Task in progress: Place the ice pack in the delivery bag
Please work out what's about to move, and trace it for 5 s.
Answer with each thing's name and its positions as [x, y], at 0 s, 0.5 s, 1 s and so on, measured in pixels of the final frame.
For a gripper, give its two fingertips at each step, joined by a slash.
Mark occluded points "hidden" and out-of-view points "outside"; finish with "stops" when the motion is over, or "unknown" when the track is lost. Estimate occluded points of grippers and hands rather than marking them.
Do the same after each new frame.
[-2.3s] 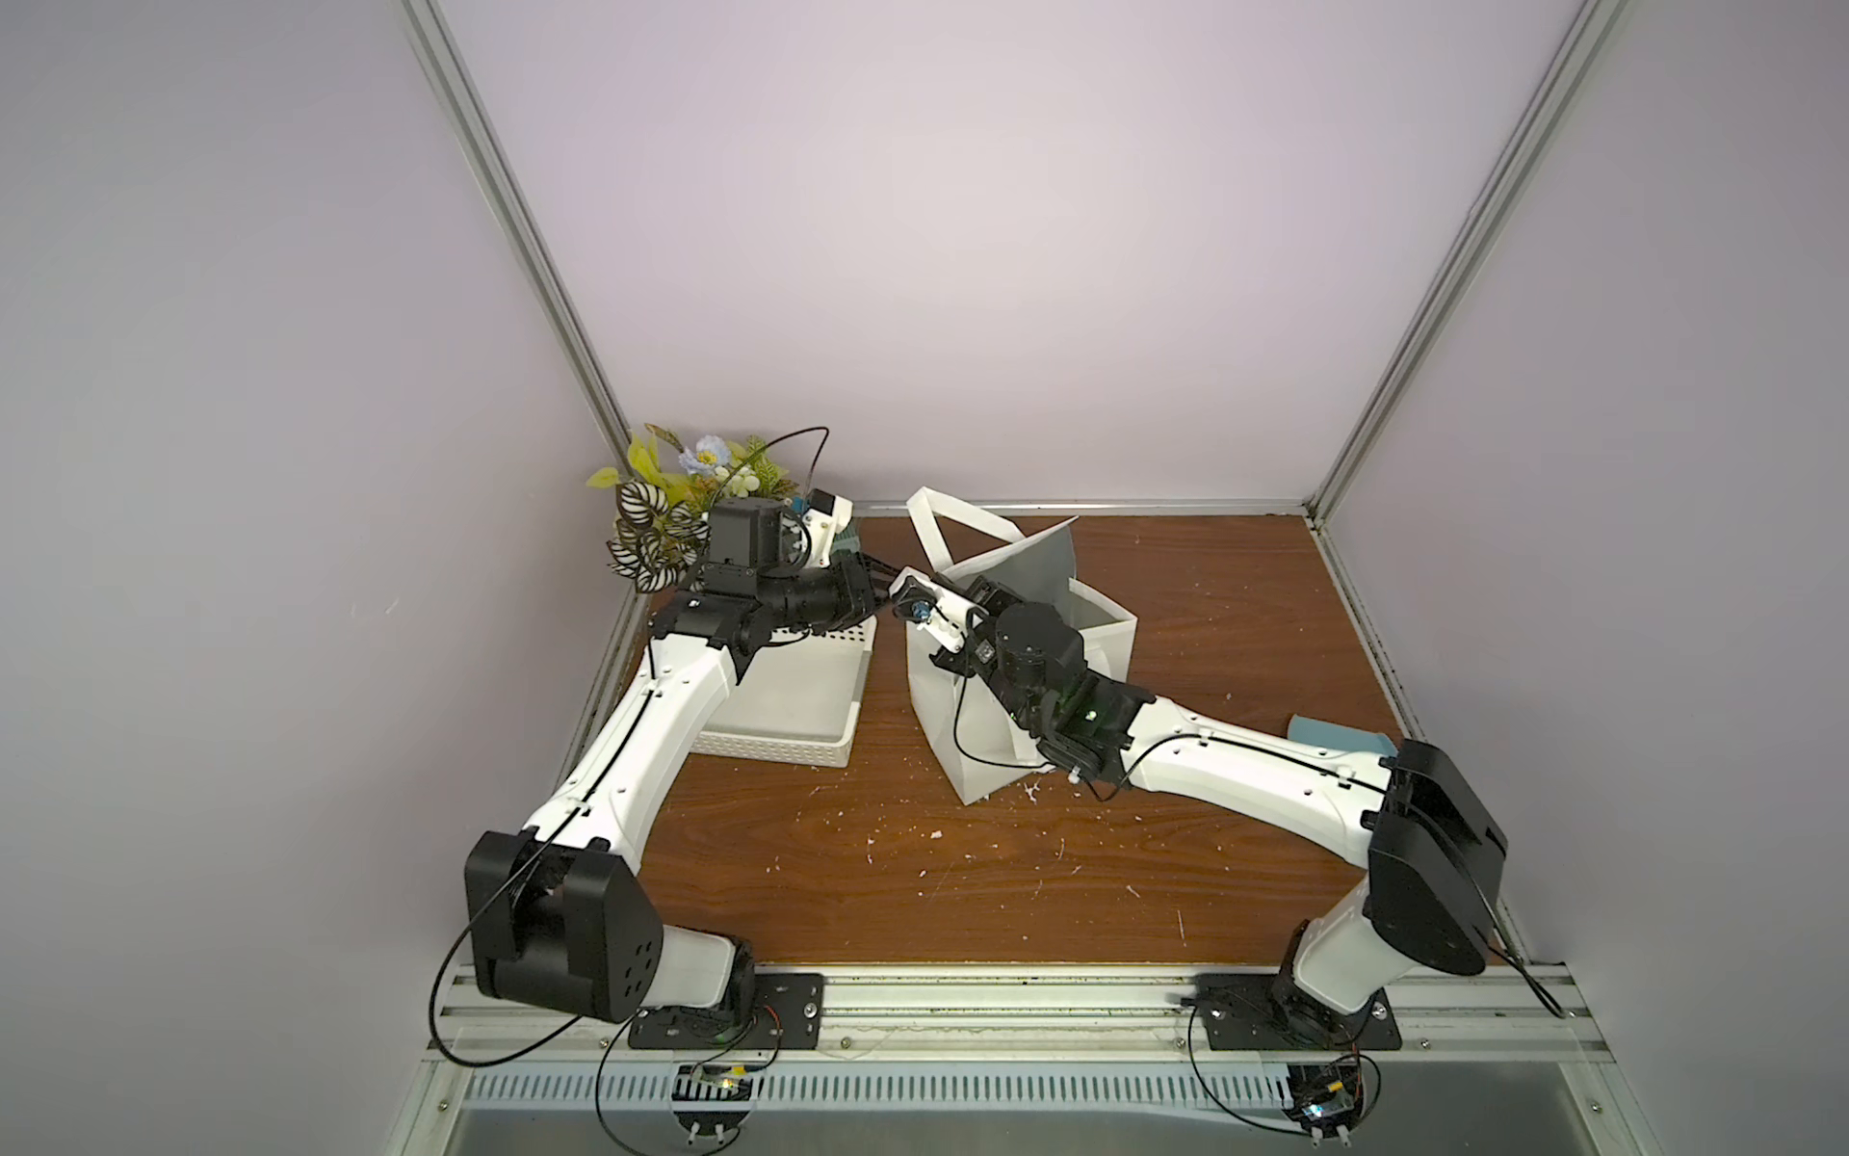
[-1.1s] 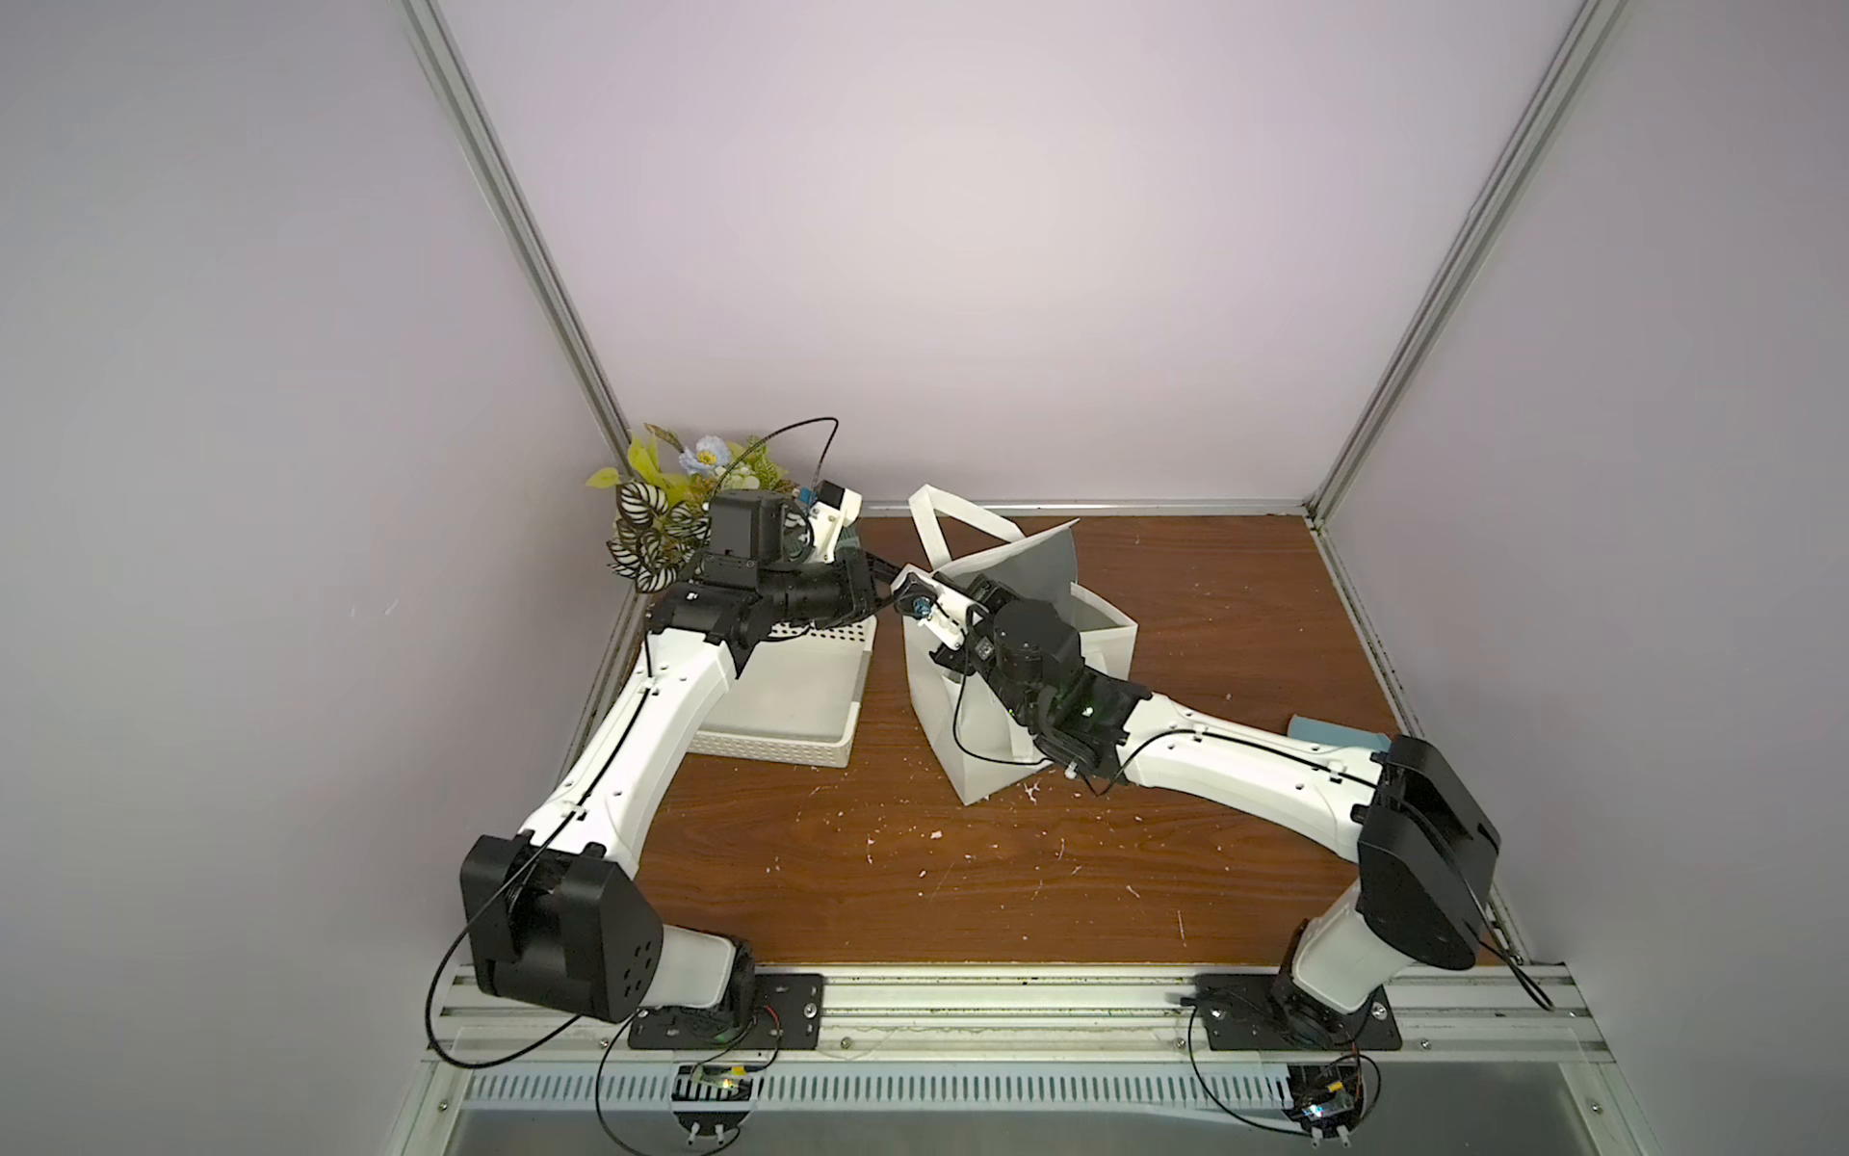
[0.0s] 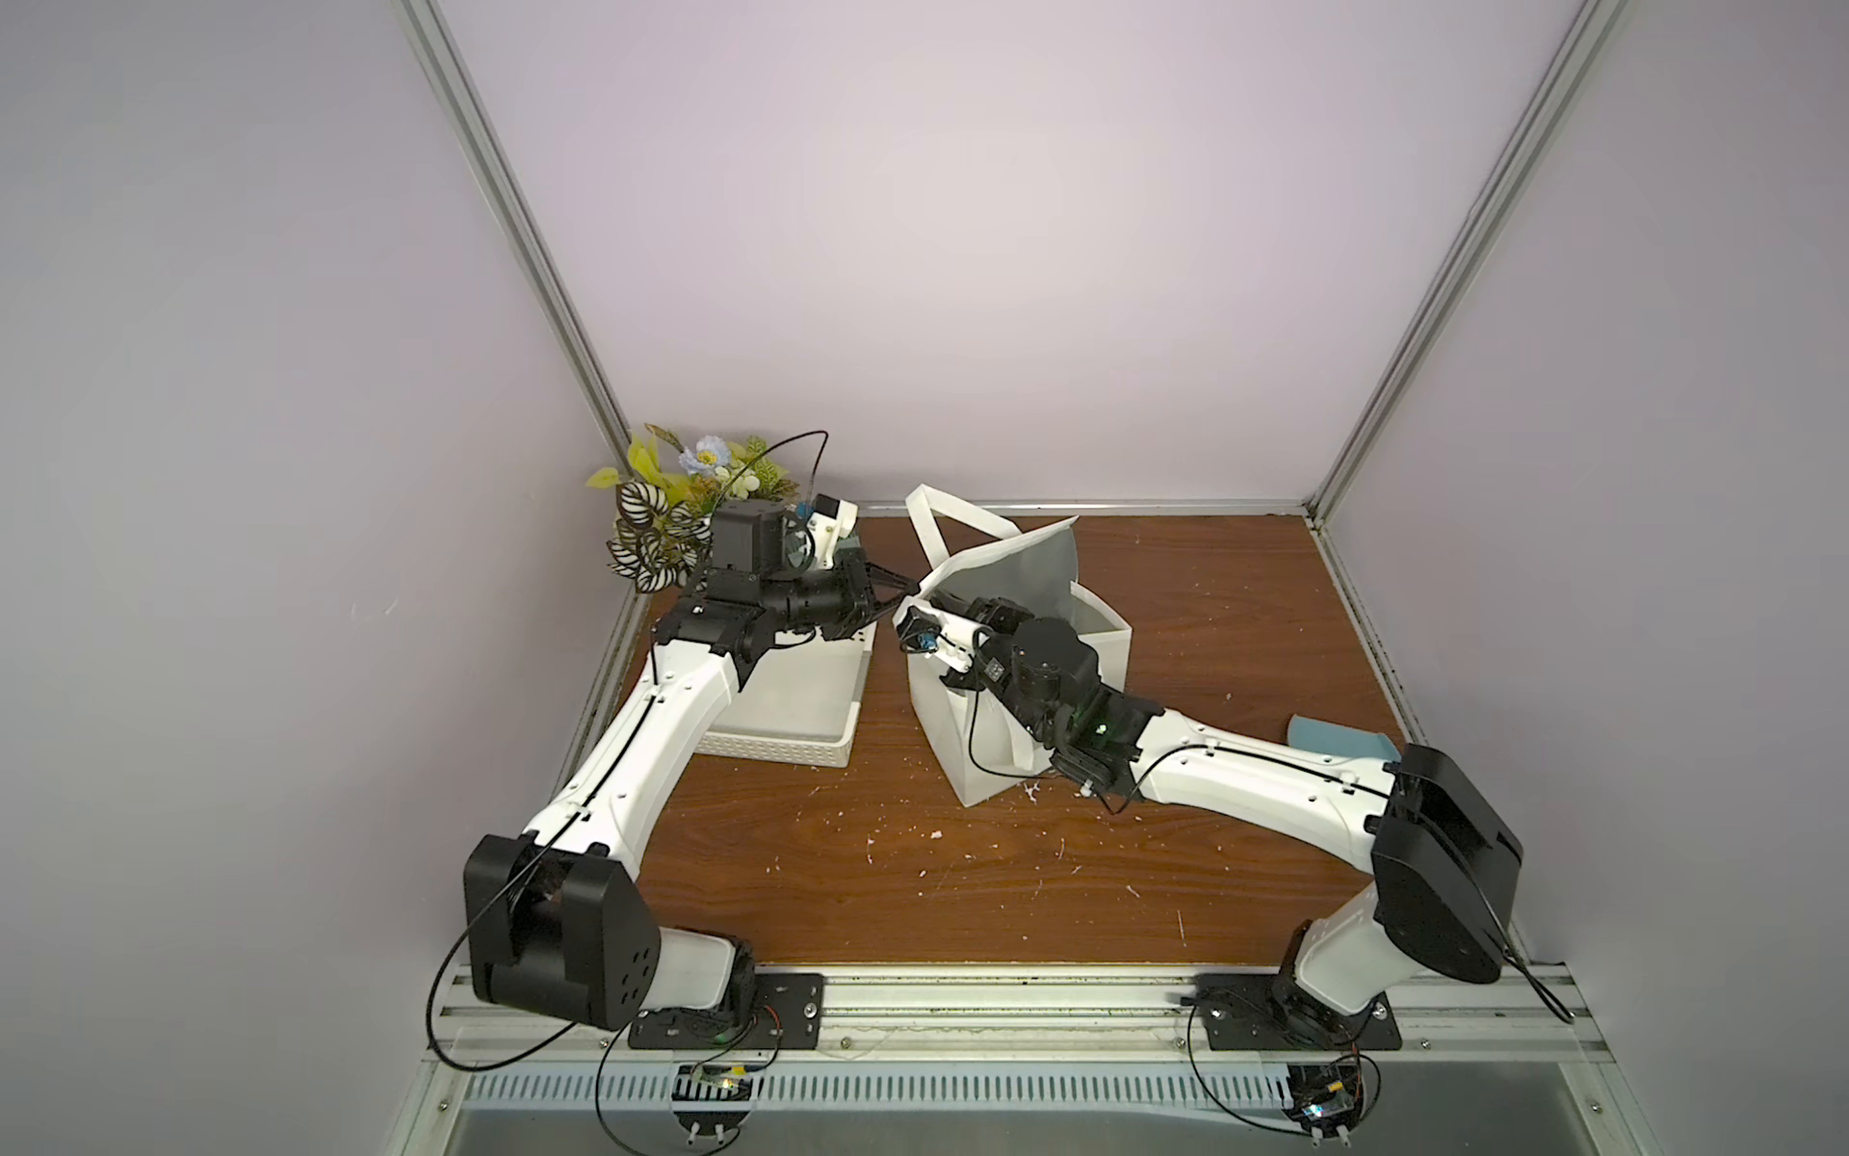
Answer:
robot's right gripper: [933, 598]/[938, 588] [918, 613]/[930, 589] [906, 609]/[917, 586] [902, 605]/[912, 584] [901, 600]/[912, 580] [903, 588]/[903, 588] [907, 585]/[913, 576] [927, 563]/[940, 545] [907, 593]/[919, 571] [898, 590]/[906, 574] [899, 588]/[902, 581]

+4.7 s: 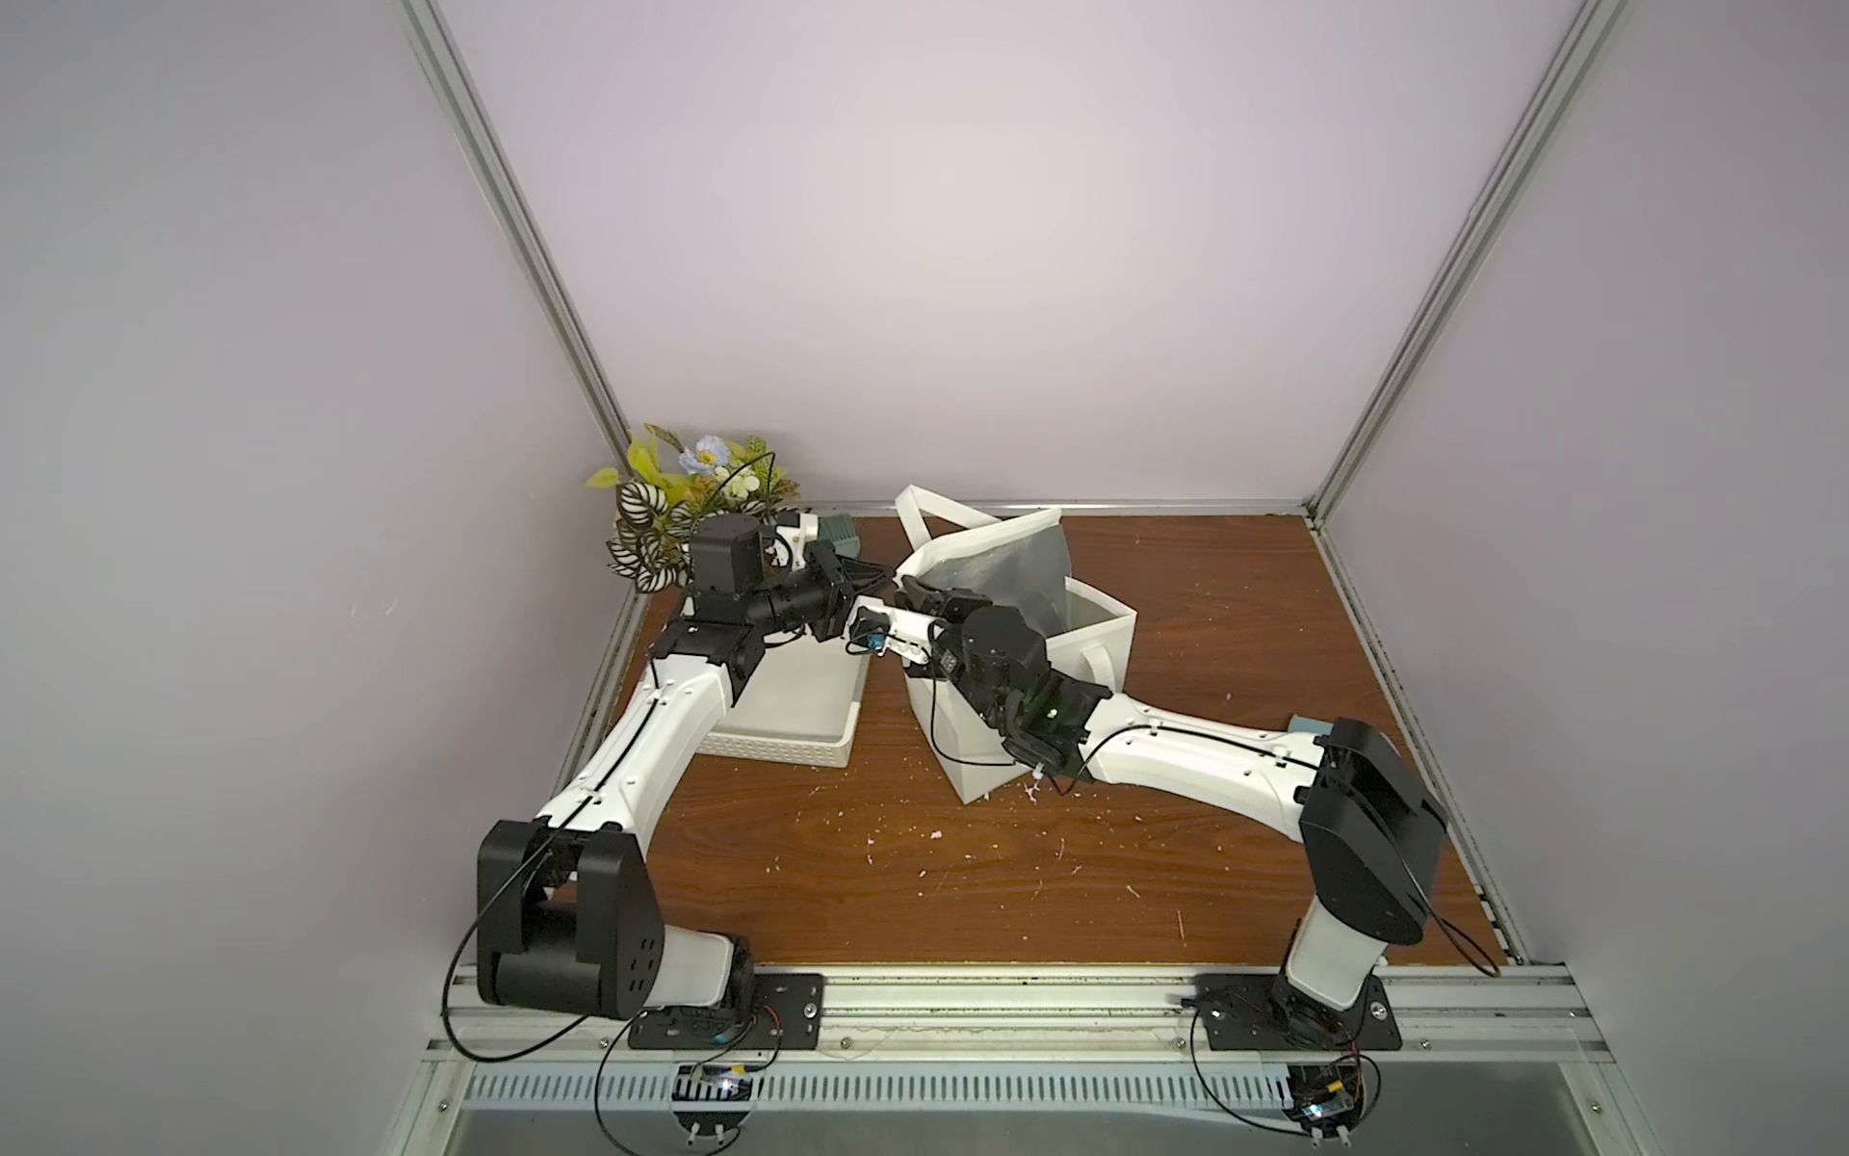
robot's right gripper: [897, 591]/[905, 576] [900, 585]/[900, 585] [897, 551]/[897, 550] [903, 576]/[913, 558] [905, 587]/[916, 565] stops

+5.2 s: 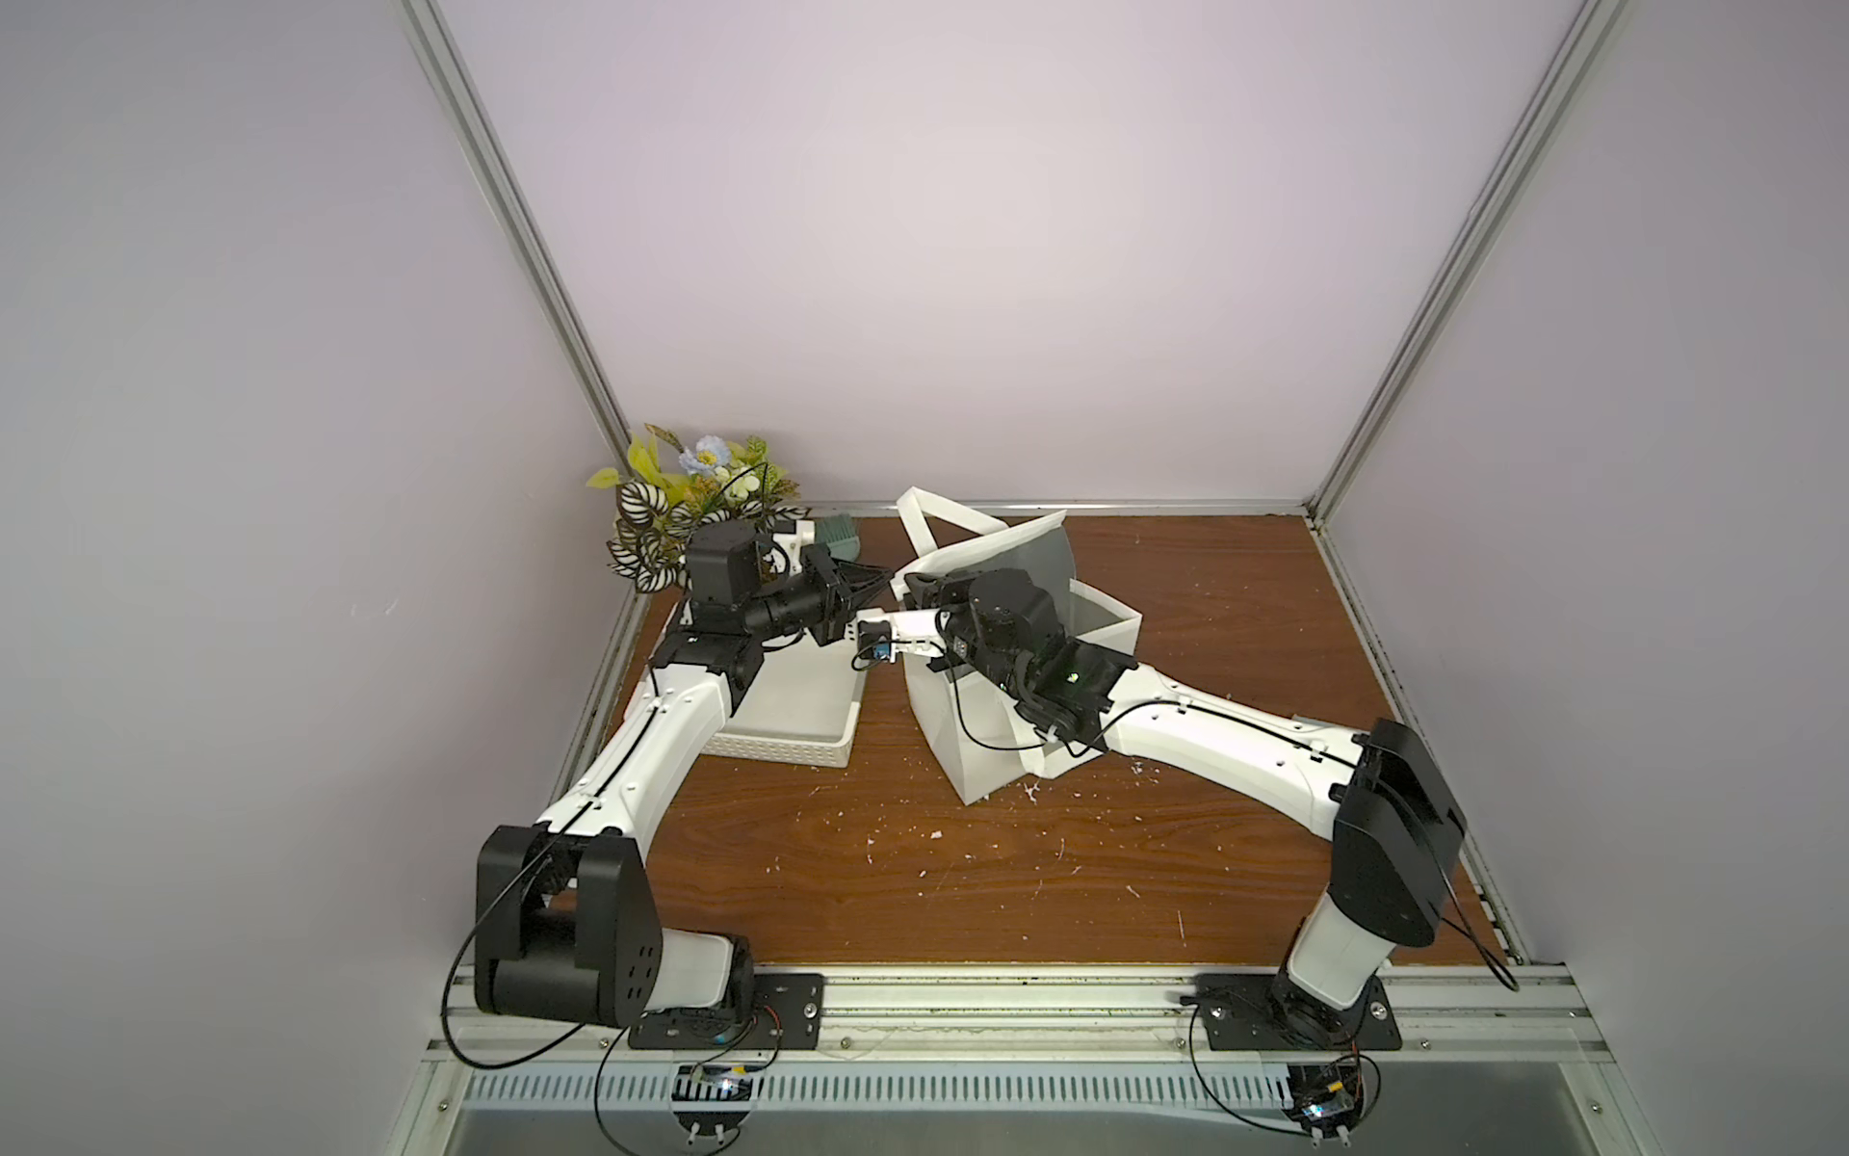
robot's left gripper: [889, 573]/[889, 573] [898, 575]/[898, 574] [901, 574]/[901, 573] [901, 574]/[901, 573] [901, 575]/[902, 572] [890, 583]/[895, 571] [891, 578]/[897, 568] [893, 581]/[900, 571] [892, 565]/[902, 553] [907, 541]/[923, 534] [910, 538]/[924, 534]
robot's right gripper: [905, 592]/[906, 574] [904, 590]/[905, 574] [903, 583]/[904, 578] [906, 578]/[906, 578] [915, 570]/[915, 570] [922, 552]/[922, 552] [932, 542]/[932, 541] [947, 515]/[947, 513] [928, 536]/[935, 519] [951, 534]/[965, 513] [1081, 538]/[1122, 517]

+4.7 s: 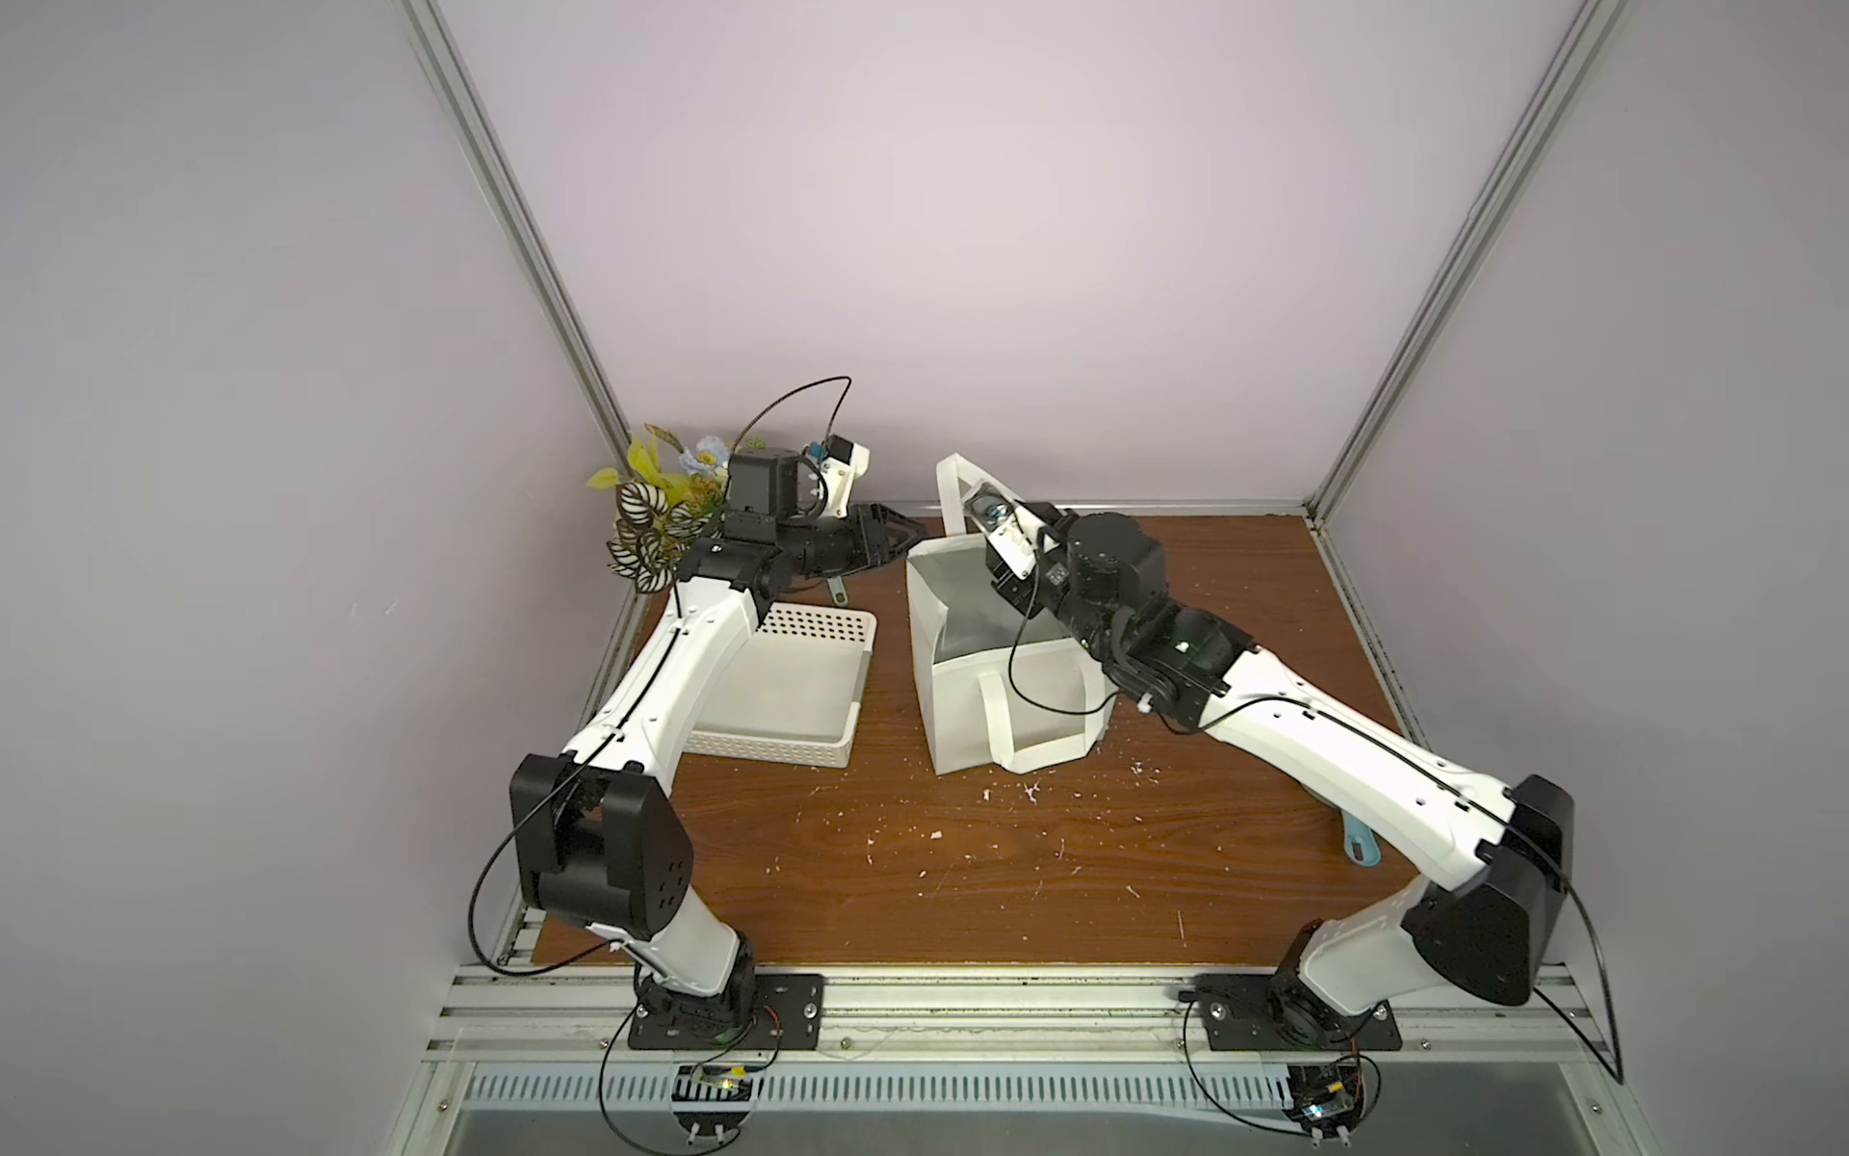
robot's left gripper: [908, 536]/[924, 531] [910, 538]/[924, 535] [908, 545]/[921, 543] [913, 532]/[923, 532] [917, 522]/[929, 522] [923, 533]/[934, 535] [919, 543]/[933, 546] [857, 529]/[870, 527] [882, 588]/[892, 587] [892, 602]/[901, 600] [950, 642]/[958, 642]
robot's right gripper: [990, 526]/[1017, 499] [1099, 587]/[1138, 569] [1106, 595]/[1120, 588] [1130, 574]/[1130, 574] [1139, 555]/[1140, 554] [1133, 557]/[1139, 553] [1128, 560]/[1138, 553] [1115, 602]/[1146, 586] [1100, 610]/[1133, 596] [1090, 594]/[1108, 586] [1128, 583]/[1128, 583]

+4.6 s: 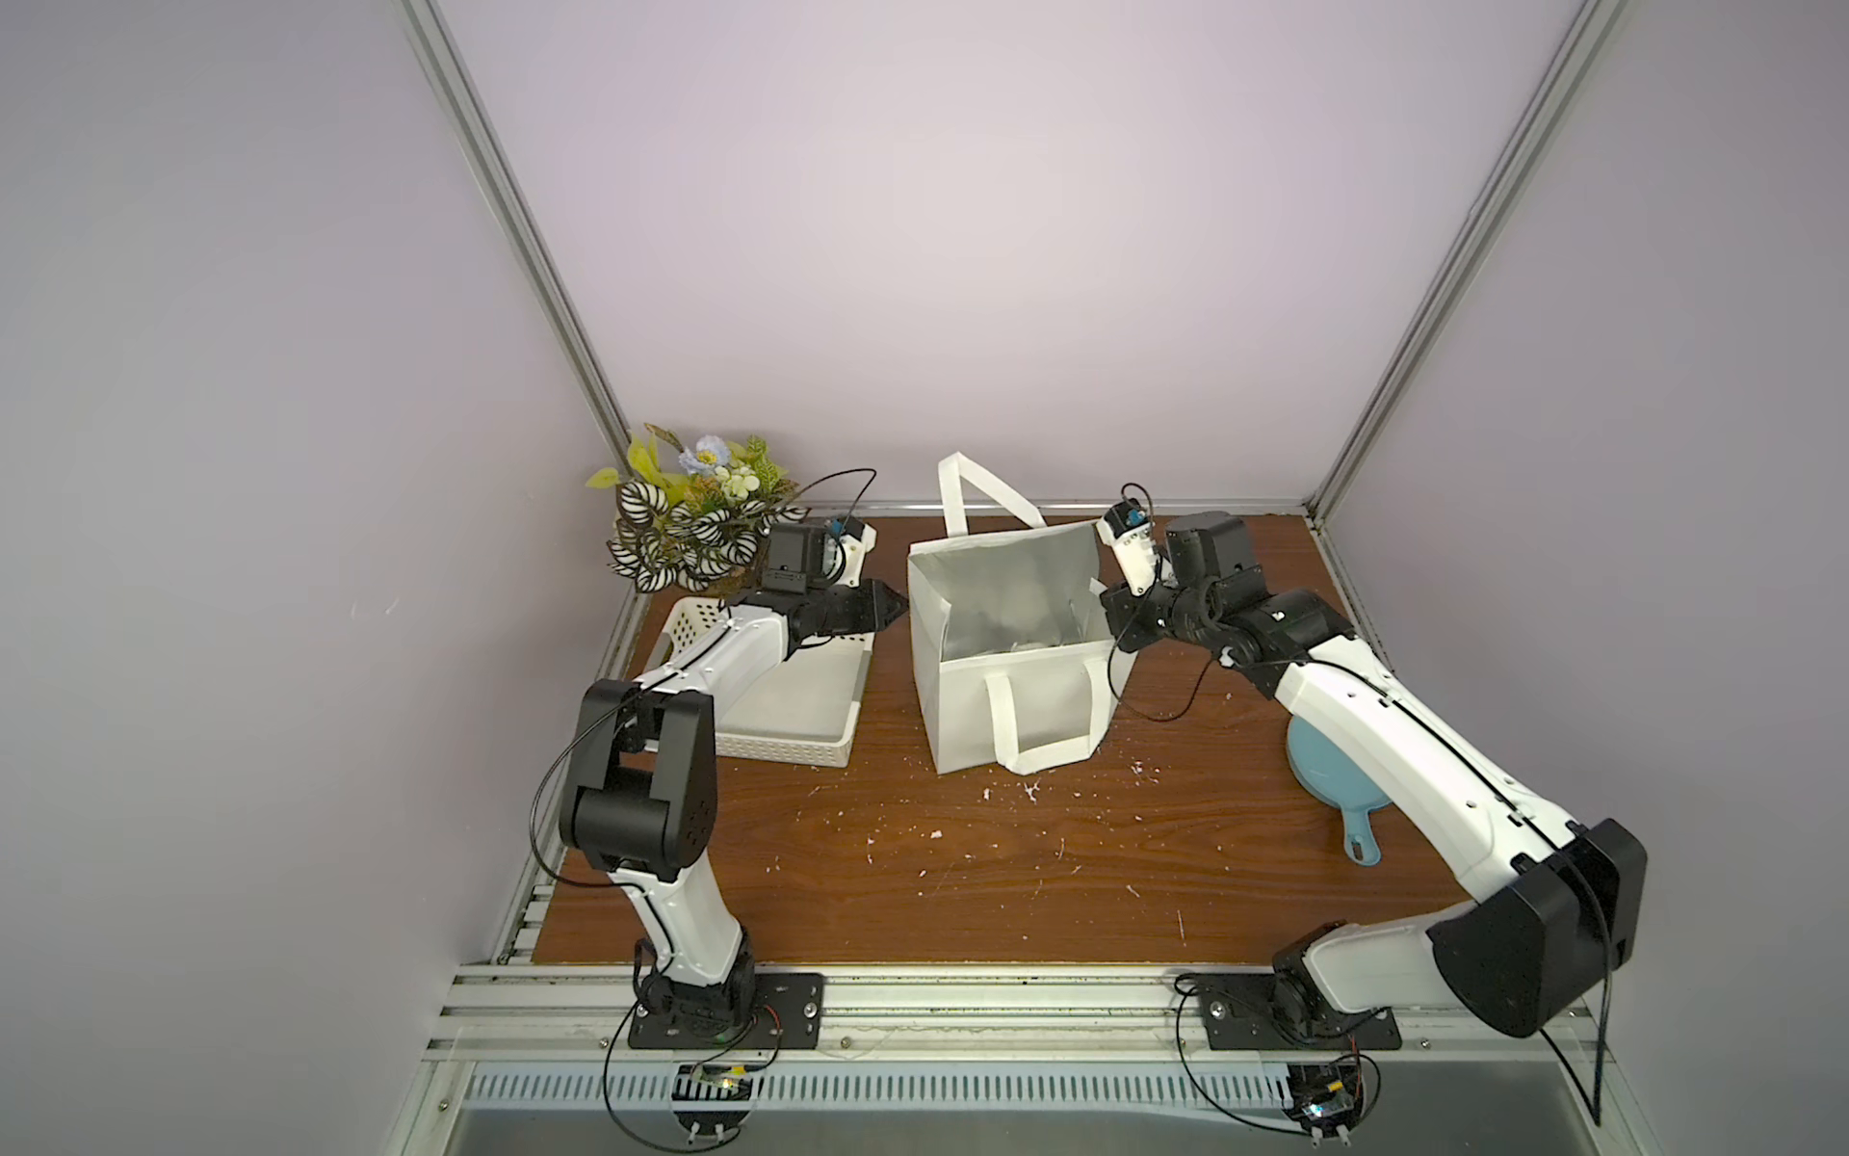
white insulated delivery bag: [1017, 624] [1031, 642] [1046, 660] stops
robot's left gripper: [900, 606]/[909, 605] [957, 658]/[965, 658] [943, 663]/[953, 664] [918, 552]/[931, 556] [974, 604]/[986, 610] [974, 616]/[985, 621] [974, 610]/[985, 614] [977, 614]/[978, 615] [969, 614]/[970, 614] [974, 618]/[975, 618] [957, 616]/[958, 616]
robot's right gripper: [1103, 595]/[1108, 592] [1135, 578]/[1136, 577] [1116, 564]/[1141, 551] [1076, 607]/[1123, 572] [1061, 636]/[1114, 593] [1059, 636]/[1113, 593] [1059, 637]/[1111, 594] [1058, 638]/[1110, 594] [1013, 657]/[1064, 594] [966, 672]/[996, 620] [960, 664]/[978, 631]

